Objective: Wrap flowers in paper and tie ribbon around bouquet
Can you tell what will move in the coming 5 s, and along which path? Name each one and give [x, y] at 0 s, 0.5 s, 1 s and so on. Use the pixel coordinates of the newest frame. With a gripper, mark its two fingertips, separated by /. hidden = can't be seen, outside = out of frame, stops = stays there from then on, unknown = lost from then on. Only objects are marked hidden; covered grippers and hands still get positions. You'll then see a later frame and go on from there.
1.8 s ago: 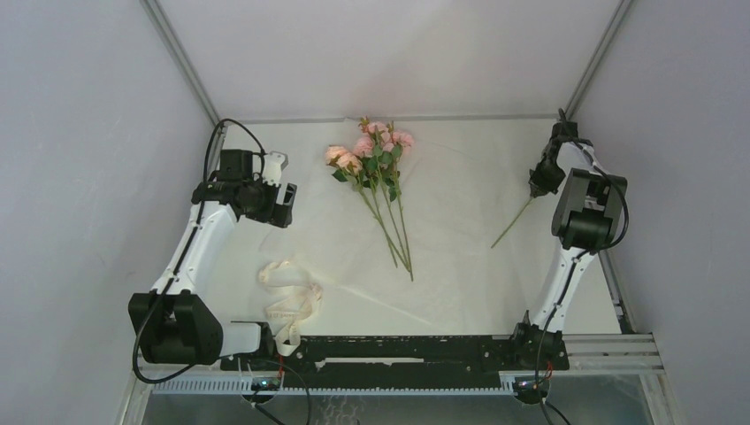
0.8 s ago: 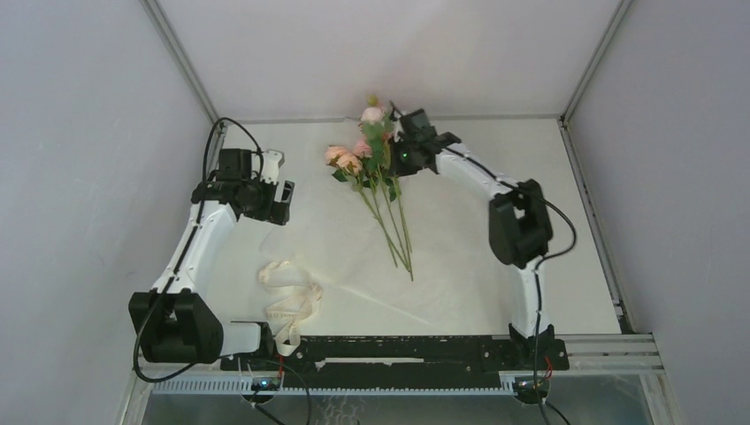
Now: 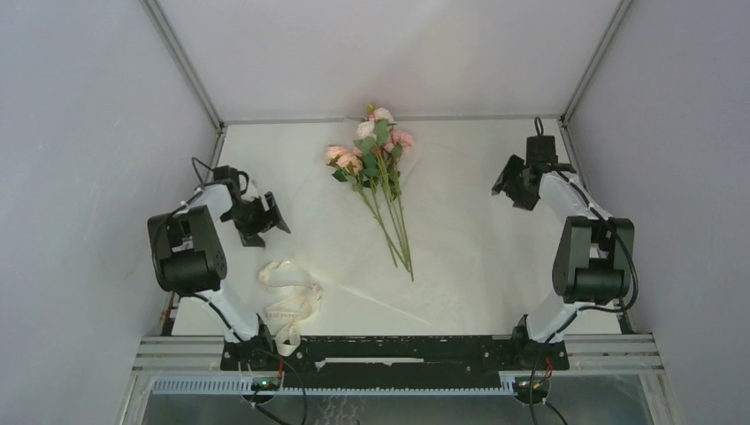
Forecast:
robot's left gripper: [269, 245]/[290, 232] [302, 233]/[308, 229] [288, 194]/[288, 194] [253, 200]/[277, 197] [314, 253]/[327, 282] [342, 278]/[342, 312] [357, 281]/[356, 304] [359, 292]/[359, 292] [362, 294]/[362, 294] [364, 286]/[364, 286] [364, 268]/[364, 268]
robot's right gripper: [492, 193]/[511, 203] [463, 219]/[479, 228] [422, 242]/[439, 244] [410, 289]/[427, 288] [400, 310]/[416, 316] [378, 295]/[391, 303] [382, 287]/[394, 296] [400, 282]/[413, 290] [396, 255]/[408, 257] [406, 280]/[409, 280] [417, 253]/[431, 255]

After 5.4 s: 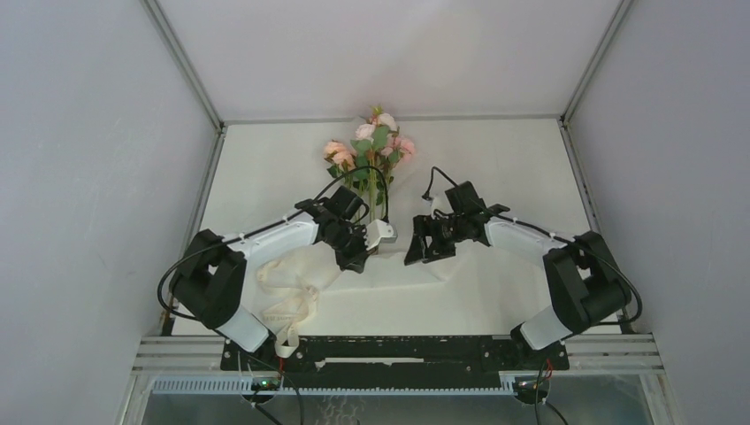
translucent white wrapping paper: [373, 212] [373, 212] [373, 212] [373, 212] [373, 212] [373, 212] [373, 212] [377, 209] [365, 209] [350, 211] [361, 210]
robot's left gripper: [362, 271]/[362, 271] [357, 269]/[358, 270] [343, 250]/[348, 259] [373, 263]/[376, 268] [372, 263]/[375, 266] [372, 263]/[375, 266] [372, 263]/[375, 266] [378, 256]/[385, 263] [376, 251]/[382, 256] stops
robot's right gripper: [405, 262]/[422, 261] [412, 269]/[412, 269] [410, 263]/[410, 263] [413, 261]/[414, 261] [427, 253]/[444, 260] [418, 265]/[432, 278] [426, 269]/[426, 269] [430, 257]/[430, 257] [413, 254]/[413, 254] [392, 256]/[402, 249] [411, 268]/[438, 270]

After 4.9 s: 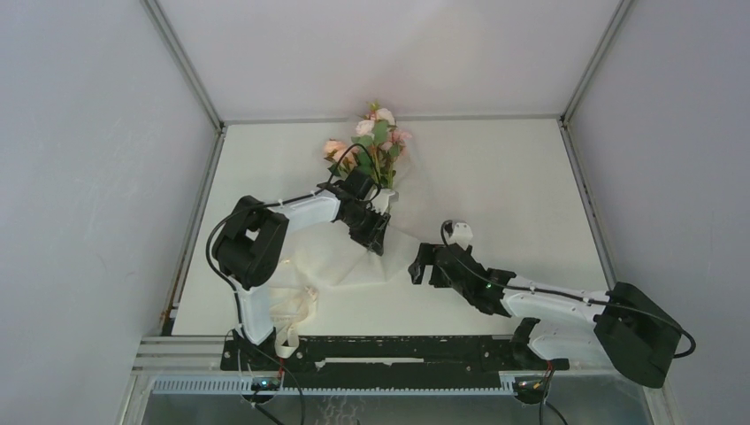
translucent white wrapping paper: [360, 210] [367, 208] [375, 208] [378, 208] [377, 208] [377, 209] [376, 209] [377, 208] [373, 206] [369, 205] [367, 206]
robot's left gripper: [376, 250]/[382, 253] [375, 250]/[382, 253] [365, 234]/[379, 245] [362, 255]/[374, 264] [369, 260]/[369, 260] [363, 256]/[363, 256] [364, 257]/[364, 257] [366, 259]/[366, 259] [367, 259]/[367, 259] [355, 252]/[359, 255] [381, 247]/[382, 248]
robot's right gripper: [411, 268]/[439, 268] [396, 258]/[420, 263] [405, 256]/[414, 259] [407, 259]/[417, 263] [411, 258]/[426, 265] [426, 262]/[427, 263] [426, 256]/[436, 262] [431, 256]/[431, 256] [427, 246]/[427, 246] stops

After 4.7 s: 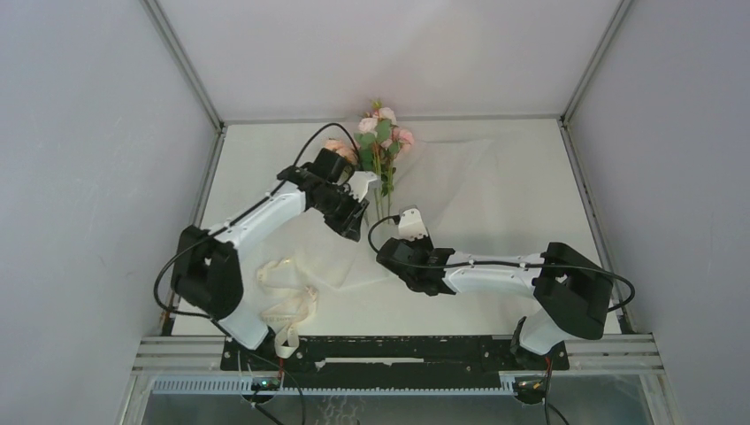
pink rose stem: [376, 150] [376, 151] [376, 152] [376, 153] [376, 155] [373, 157] [369, 159] [367, 161] [369, 164] stops
translucent white wrapping paper: [373, 205] [361, 206] [351, 207] [350, 209] [348, 211] [345, 213] [342, 214] [339, 216] [339, 219] [340, 221] [344, 222]
robot's left gripper: [355, 236]/[359, 240] [391, 251]/[392, 251] [394, 255]/[395, 255] [367, 223]/[378, 222] [320, 192]/[331, 181] [351, 215]/[360, 209] [344, 223]/[344, 223] [338, 231]/[338, 231] stops
robot's right gripper: [423, 247]/[423, 247] [419, 248]/[419, 248] [387, 247]/[387, 247] [373, 257]/[373, 257] [370, 260]/[370, 260] [368, 260]/[368, 260] [359, 278]/[366, 265] [357, 250]/[359, 249] [359, 287]/[359, 287] [379, 254]/[397, 254] [383, 238]/[383, 238]

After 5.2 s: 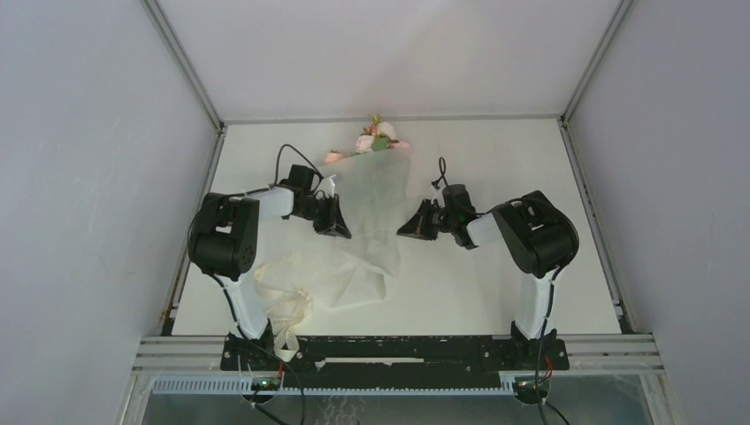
translucent white wrapping paper: [348, 223] [357, 221] [355, 222] [355, 223] [355, 223] [355, 223] [355, 223] [355, 223] [357, 223] [360, 223] [366, 218]
robot's left gripper: [351, 236]/[351, 236] [370, 221]/[370, 221] [367, 226]/[367, 226] [366, 229]/[366, 229] [366, 228]/[366, 228] [366, 230]/[366, 230] [365, 230]/[365, 230] [302, 216]/[327, 213] [277, 249]/[299, 242] [301, 237]/[301, 237] [355, 227]/[355, 227]
robot's right gripper: [400, 230]/[400, 230] [429, 219]/[437, 221] [394, 267]/[394, 267] [393, 292]/[393, 292] [380, 304]/[380, 304] [376, 280]/[376, 280] [370, 244]/[370, 244] stops

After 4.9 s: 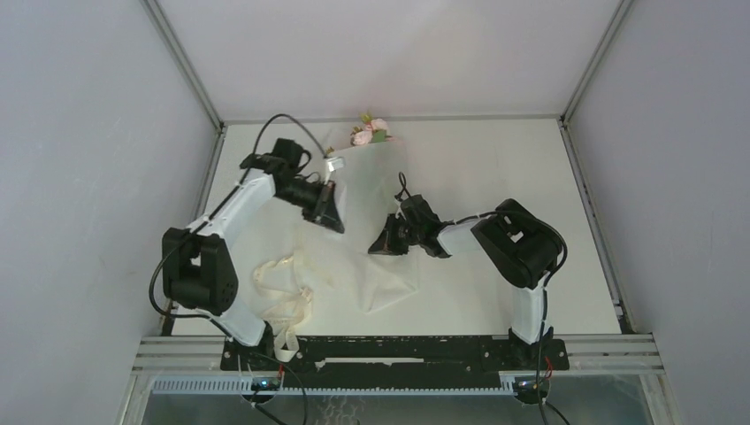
pink rose stem: [373, 158] [375, 158] [378, 159] [381, 160] [383, 163] [385, 166] stops
robot's left gripper: [345, 231]/[345, 231] [392, 196]/[392, 196] [390, 205]/[390, 205] [399, 204]/[399, 204] [406, 215]/[406, 215] [402, 225]/[402, 225] [402, 225]/[402, 225] [397, 221]/[405, 225] [377, 214]/[382, 224] [370, 268]/[372, 286] [366, 300]/[359, 326]
robot's right gripper: [371, 250]/[371, 250] [376, 253]/[376, 253] [399, 252]/[407, 255] [406, 254]/[406, 254] [383, 267]/[383, 267] [399, 263]/[412, 265] [395, 240]/[411, 243] [399, 244]/[399, 244] stops

